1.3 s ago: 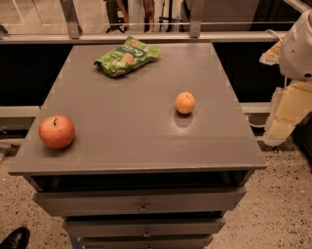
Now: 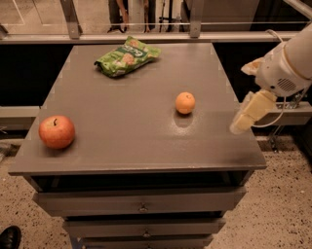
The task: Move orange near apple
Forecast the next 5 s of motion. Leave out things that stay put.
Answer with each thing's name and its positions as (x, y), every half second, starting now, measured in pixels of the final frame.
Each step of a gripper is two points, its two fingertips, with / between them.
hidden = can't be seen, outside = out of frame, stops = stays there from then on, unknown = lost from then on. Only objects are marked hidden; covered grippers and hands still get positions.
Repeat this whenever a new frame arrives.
orange: (185, 103) (185, 103) (185, 103) (185, 102) (185, 102) (186, 101) (181, 90) (177, 80) (158, 83) (129, 88) (103, 99)
robot gripper: (234, 130)/(243, 69) (215, 125)/(229, 71) (197, 122)/(213, 73) (184, 119)/(200, 77) (181, 115)/(192, 85) (177, 110)/(184, 92) (171, 98)/(176, 84) (166, 89)/(172, 74) (147, 91)/(153, 77) (118, 97)/(125, 81) (93, 106)/(99, 92)

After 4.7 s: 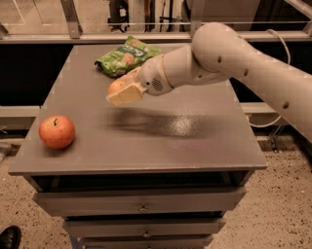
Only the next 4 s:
orange: (118, 91) (100, 102) (91, 112) (87, 116) (85, 118) (87, 116) (85, 115) (79, 112) (76, 113)
robot gripper: (108, 99)/(115, 84) (90, 110)/(96, 95) (81, 121)/(87, 105) (78, 126)/(84, 109) (76, 128)/(82, 111) (81, 137)/(88, 102) (88, 139)/(97, 96) (111, 124)/(120, 79) (140, 106)/(152, 58)

